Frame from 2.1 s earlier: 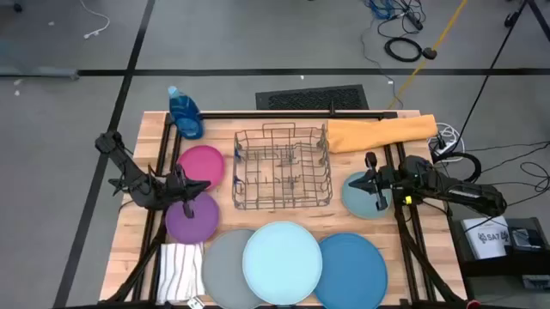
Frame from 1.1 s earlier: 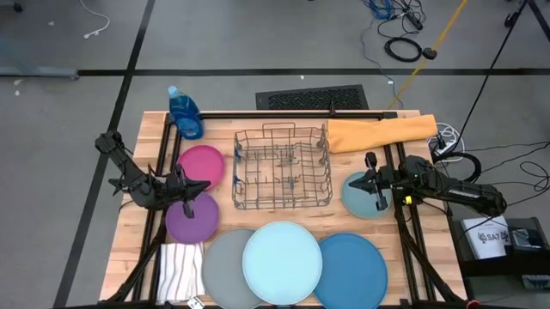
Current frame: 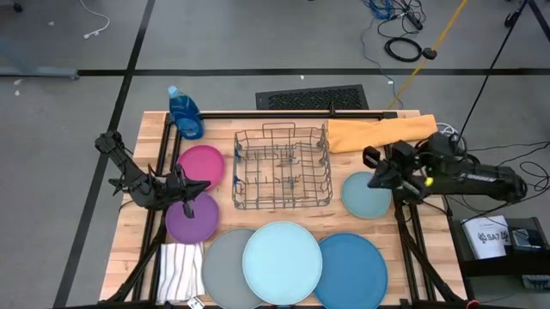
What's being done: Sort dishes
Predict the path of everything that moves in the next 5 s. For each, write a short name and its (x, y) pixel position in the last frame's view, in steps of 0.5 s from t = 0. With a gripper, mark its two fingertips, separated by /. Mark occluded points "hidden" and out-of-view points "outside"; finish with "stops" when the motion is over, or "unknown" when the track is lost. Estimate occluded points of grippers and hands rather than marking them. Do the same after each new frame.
large light blue plate: (282, 263) (282, 263) (282, 263) (282, 263) (282, 263) (282, 263) (282, 263) (282, 263) (281, 263) (278, 265) (290, 277)
large dark blue plate: (348, 272) (348, 272) (348, 272) (348, 272) (348, 272) (348, 272) (348, 272) (348, 272) (348, 271) (347, 269) (369, 266)
robot's right gripper: (367, 186)/(367, 186) (338, 224)/(338, 224) (318, 264)/(318, 264) (307, 265)/(307, 264) (305, 270)/(303, 252) (303, 266)/(306, 247) (309, 251)/(317, 233) (308, 251)/(318, 235) (306, 246)/(312, 236) (307, 244)/(309, 240) (306, 242)/(306, 242)

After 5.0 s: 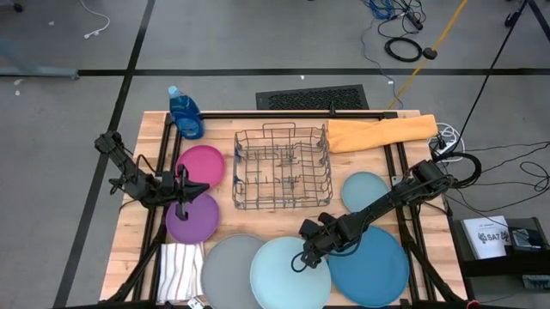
large light blue plate: (290, 277) (289, 277) (285, 273) (281, 269) (282, 263) (283, 257) (285, 252) (285, 252) (286, 252) (282, 247) (279, 247)
robot's left gripper: (209, 187)/(209, 187) (210, 187)/(210, 187) (210, 186)/(210, 187) (212, 194)/(211, 196) (214, 200)/(214, 203) stops
robot's right gripper: (306, 242)/(306, 242) (303, 239)/(303, 239) (297, 233)/(297, 233) (293, 226)/(293, 226) (290, 218)/(290, 218) (287, 209)/(287, 209) (295, 233)/(295, 233) (305, 290)/(302, 271) (309, 289)/(304, 272) (304, 276)/(302, 266) (302, 274)/(301, 273)

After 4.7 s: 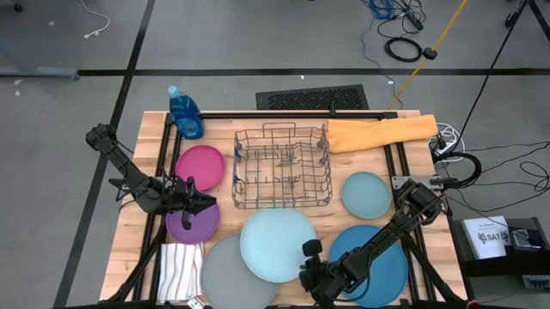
large light blue plate: (278, 245) (279, 248) (279, 251) (270, 247) (259, 210) (239, 174) (219, 151) (222, 145) (238, 146) (241, 149) (242, 153)
robot's right gripper: (303, 271)/(302, 268) (301, 279)/(301, 279) (296, 289)/(296, 289) (291, 284)/(291, 284) (273, 261)/(273, 261) (248, 214)/(248, 214) (215, 194)/(215, 194) (222, 179)/(222, 179) (235, 176)/(235, 176) (246, 173)/(246, 173) (244, 176)/(244, 176)

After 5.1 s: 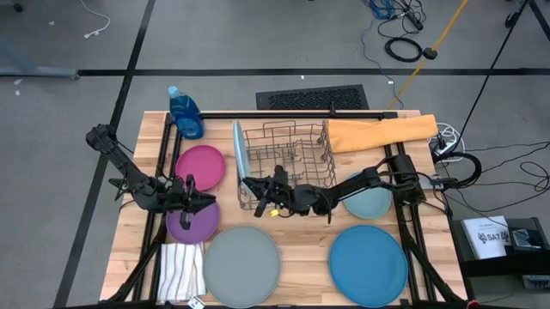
large dark blue plate: (368, 266) (368, 266) (368, 266) (368, 266) (368, 266) (368, 266) (366, 268) (362, 272) (357, 276) (348, 277) (332, 273)
robot's right gripper: (244, 177)/(244, 177) (243, 179)/(244, 178) (241, 188)/(246, 181) (240, 191)/(246, 181) (258, 190)/(265, 176) (288, 247)/(288, 233) (335, 247)/(332, 234) (338, 246)/(333, 234) (336, 246)/(334, 242) (329, 240)/(329, 240) (318, 231)/(318, 231)

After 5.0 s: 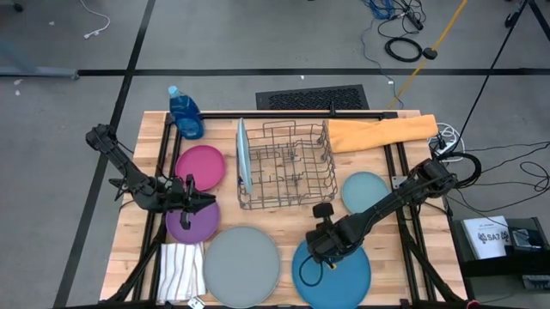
large dark blue plate: (332, 273) (331, 272) (331, 272) (331, 272) (333, 274) (334, 276) (329, 272) (302, 253) (276, 221) (263, 193) (271, 172)
robot's left gripper: (216, 198)/(216, 201) (216, 198)/(216, 201) (216, 198)/(216, 201) (216, 198)/(216, 201) (216, 198)/(216, 201) (216, 198)/(216, 201) (216, 198)/(216, 201) (216, 198)/(216, 201) (216, 198)/(216, 201) (216, 198)/(216, 201) (209, 189)/(209, 192)
robot's right gripper: (318, 231)/(318, 231) (317, 238)/(317, 237) (315, 243)/(310, 230) (317, 244)/(312, 235) (317, 245)/(313, 238) (314, 242)/(314, 242) (310, 237)/(310, 237) (289, 222)/(289, 222) (274, 205)/(274, 205) (271, 150)/(271, 150) (277, 129)/(277, 129)

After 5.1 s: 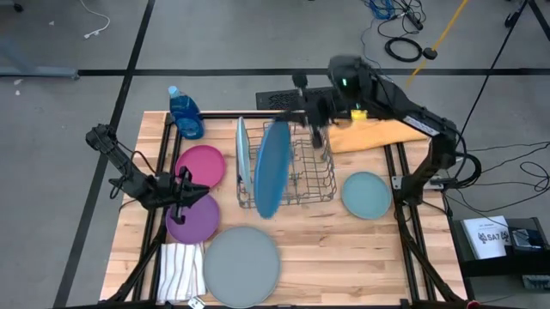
large dark blue plate: (272, 168) (271, 149) (274, 153) (276, 156) (283, 165) (287, 171) (290, 174) (289, 181) (291, 185) (293, 189) (311, 170)
robot's left gripper: (209, 189)/(209, 192) (212, 193)/(212, 196) (206, 189)/(206, 192) (206, 169)/(208, 180) (228, 152)/(235, 165) (252, 146)/(252, 160) (264, 142)/(261, 154) (273, 150)/(268, 160) (276, 160)/(271, 171) (276, 169)/(270, 178) (273, 177)/(273, 178)
robot's right gripper: (273, 120)/(273, 120) (276, 98)/(276, 98) (275, 121)/(275, 121) (270, 109)/(270, 109) (270, 120)/(270, 120) (273, 128)/(273, 128) (272, 131)/(272, 131) (269, 139)/(269, 139) (265, 147)/(265, 147) (263, 155)/(263, 155) (262, 160)/(262, 159)

